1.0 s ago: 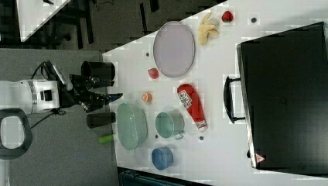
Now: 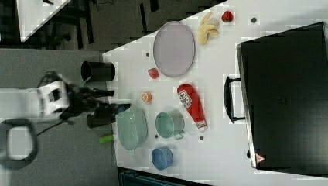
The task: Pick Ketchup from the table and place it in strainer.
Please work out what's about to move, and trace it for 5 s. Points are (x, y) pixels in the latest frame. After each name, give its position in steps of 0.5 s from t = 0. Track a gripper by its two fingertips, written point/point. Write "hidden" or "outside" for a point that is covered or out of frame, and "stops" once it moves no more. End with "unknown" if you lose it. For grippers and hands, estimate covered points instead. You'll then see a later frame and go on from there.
red ketchup bottle: (192, 105) (192, 105) (192, 105) (191, 106) (191, 107) (185, 110) (172, 113) (130, 113) (112, 119) (116, 126) (131, 127)
black two-finger gripper: (114, 93)/(130, 106) (139, 97)/(154, 99) (162, 101)/(178, 92) (172, 104)/(187, 97) (182, 107)/(195, 101) (180, 111)/(192, 105) (166, 115)/(180, 109) (123, 115)/(138, 109) (107, 121)/(120, 116) (111, 127)/(122, 125) (125, 128)/(134, 127)

